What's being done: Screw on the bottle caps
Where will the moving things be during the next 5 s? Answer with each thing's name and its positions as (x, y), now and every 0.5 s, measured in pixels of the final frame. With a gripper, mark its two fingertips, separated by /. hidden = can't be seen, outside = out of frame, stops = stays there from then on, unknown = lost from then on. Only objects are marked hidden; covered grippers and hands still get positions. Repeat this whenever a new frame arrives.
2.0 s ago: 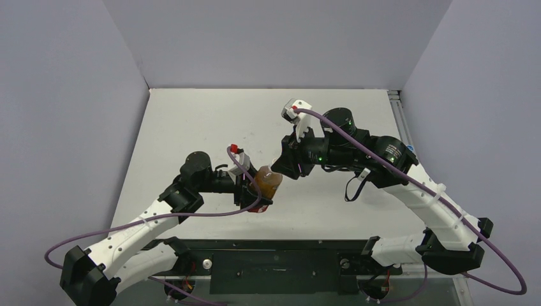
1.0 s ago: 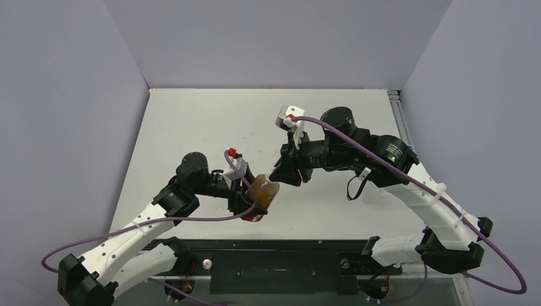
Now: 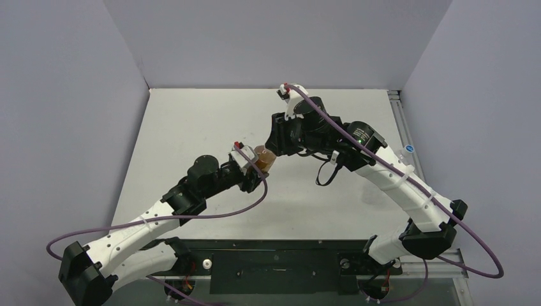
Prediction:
amber tea bottle: (261, 162) (258, 156) (259, 157) (260, 192) (258, 202) (257, 201) (256, 186) (253, 165) (254, 161) (257, 164) (261, 182)
white bottle cap: (270, 145) (266, 138) (267, 139) (269, 171) (270, 179) (268, 177) (265, 164) (261, 146) (262, 142) (265, 145) (270, 161)
robot's left gripper: (259, 160)/(267, 170) (259, 154)/(267, 163) (261, 157)/(269, 167) (268, 196)/(268, 209) (268, 204)/(266, 217) (268, 203)/(266, 216) (263, 180)/(266, 193) (254, 160)/(262, 171) (257, 158)/(265, 168) (259, 154)/(267, 163) (268, 175)/(272, 187)
robot's right gripper: (267, 145)/(273, 144) (266, 149)/(277, 147) (273, 149)/(289, 143) (271, 173)/(277, 162) (269, 182)/(272, 173) (266, 183)/(268, 177) (258, 165)/(261, 160) (254, 142)/(259, 140) (259, 139)/(265, 138) (255, 148)/(277, 144) (271, 160)/(285, 147)

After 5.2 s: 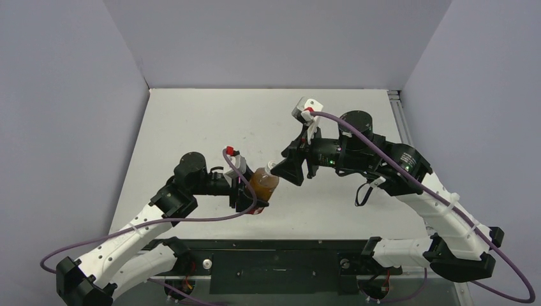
amber tea bottle: (262, 188) (258, 199) (257, 196) (256, 176) (254, 161) (254, 162) (254, 163) (254, 169) (254, 181) (252, 172) (248, 158)
white bottle cap: (271, 167) (270, 175) (268, 172) (264, 154) (261, 141) (261, 143) (261, 144) (261, 148) (261, 158) (258, 150) (254, 137)
robot's left gripper: (268, 188)/(269, 200) (267, 199)/(265, 212) (266, 196)/(265, 209) (258, 166)/(264, 177) (259, 160)/(265, 171) (258, 161)/(265, 171) (258, 161)/(265, 171) (260, 168)/(265, 179) (263, 182)/(265, 194) (262, 175)/(266, 187) (250, 157)/(258, 167)
robot's right gripper: (272, 169)/(280, 157) (267, 177)/(269, 171) (264, 174)/(266, 169) (254, 141)/(258, 139) (261, 133)/(279, 131) (263, 138)/(278, 136) (257, 138)/(265, 137) (260, 144)/(266, 142) (256, 156)/(260, 153) (246, 158)/(261, 147) (257, 133)/(272, 131)

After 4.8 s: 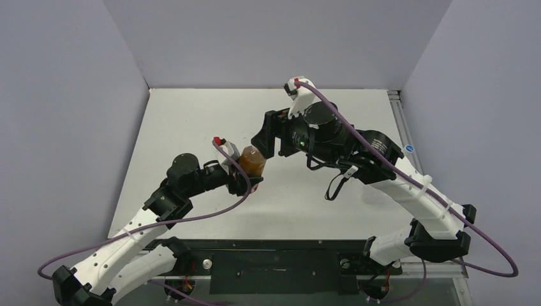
amber tea bottle: (250, 167) (246, 157) (246, 156) (247, 157) (248, 157) (249, 167) (251, 179) (252, 182) (252, 180) (254, 178) (255, 176)
white bottle cap: (257, 146) (252, 137) (253, 137) (254, 138) (254, 138) (256, 147) (259, 159) (260, 161) (260, 158) (260, 155) (258, 151)
robot's left gripper: (256, 164)/(262, 175) (248, 155)/(256, 165) (248, 155)/(257, 165) (248, 156)/(257, 165) (248, 156)/(257, 166) (250, 161)/(258, 171) (258, 181)/(261, 193) (259, 178)/(262, 191) (259, 176)/(263, 188) (262, 177)/(265, 189) (265, 174)/(268, 186)
robot's right gripper: (253, 140)/(272, 135) (248, 135)/(262, 134) (249, 130)/(259, 130) (250, 132)/(260, 132) (249, 134)/(258, 133) (252, 137)/(258, 136) (256, 151)/(260, 148) (256, 152)/(260, 149) (257, 155)/(261, 152) (258, 153)/(262, 150) (254, 148)/(259, 144)

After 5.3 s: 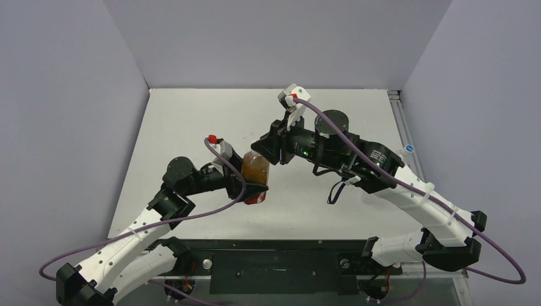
white bottle cap: (257, 149) (256, 147) (257, 148) (258, 151) (266, 163) (268, 166) stops
robot's right gripper: (253, 146)/(257, 142) (251, 146)/(255, 143) (247, 157)/(257, 147) (247, 162)/(265, 148) (259, 160)/(275, 147) (264, 164)/(272, 159) stops

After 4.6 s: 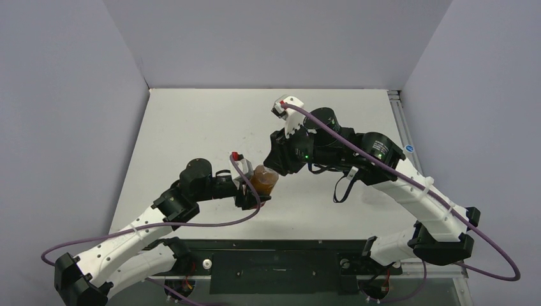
amber tea bottle: (262, 184) (261, 184) (259, 183) (257, 178) (255, 159) (259, 148) (263, 143) (266, 165) (263, 186) (262, 191) (261, 192)
white bottle cap: (270, 167) (268, 166) (266, 165) (265, 160) (264, 143) (266, 131) (269, 124) (274, 145) (270, 163) stops
robot's left gripper: (267, 182)/(271, 194) (266, 181)/(269, 193) (264, 181)/(268, 193) (262, 176)/(267, 187) (254, 157)/(263, 166) (252, 146)/(263, 153) (256, 140)/(267, 147) (271, 164)/(276, 175) (272, 189)/(271, 201) (271, 193)/(269, 205) (271, 193)/(269, 205)
robot's right gripper: (266, 162)/(271, 159) (266, 163)/(271, 159) (264, 164)/(268, 160) (262, 158)/(266, 155) (257, 140)/(263, 139) (259, 127)/(265, 128) (258, 124)/(282, 127) (276, 142)/(294, 134) (274, 172)/(281, 161) (267, 173)/(272, 164) (266, 169)/(270, 162)

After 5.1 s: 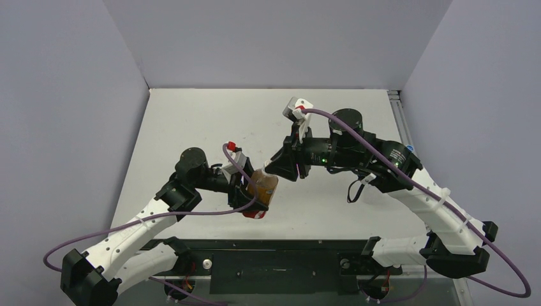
amber tea bottle: (261, 192) (263, 173) (266, 151) (267, 150) (265, 173) (265, 171) (265, 169) (265, 165) (265, 151) (265, 161) (265, 169)
white bottle cap: (270, 167) (270, 151) (273, 132) (273, 132) (270, 147) (269, 145) (269, 143) (269, 138) (270, 131) (270, 138) (270, 143)
robot's left gripper: (271, 193)/(269, 205) (270, 170)/(273, 182) (264, 148)/(274, 156) (266, 147)/(276, 156) (274, 173)/(274, 185) (274, 187)/(271, 199) (274, 187)/(271, 199) (272, 163)/(276, 174) (264, 148)/(274, 156) (264, 148)/(272, 157) (274, 177)/(274, 189)
robot's right gripper: (267, 168)/(269, 163) (267, 149)/(271, 146) (268, 126)/(274, 126) (263, 123)/(288, 122) (280, 155)/(292, 144) (270, 162)/(275, 153) (268, 160)/(271, 156) (266, 142)/(270, 139) (263, 127)/(272, 126) (274, 135)/(295, 128) (274, 154)/(282, 141)

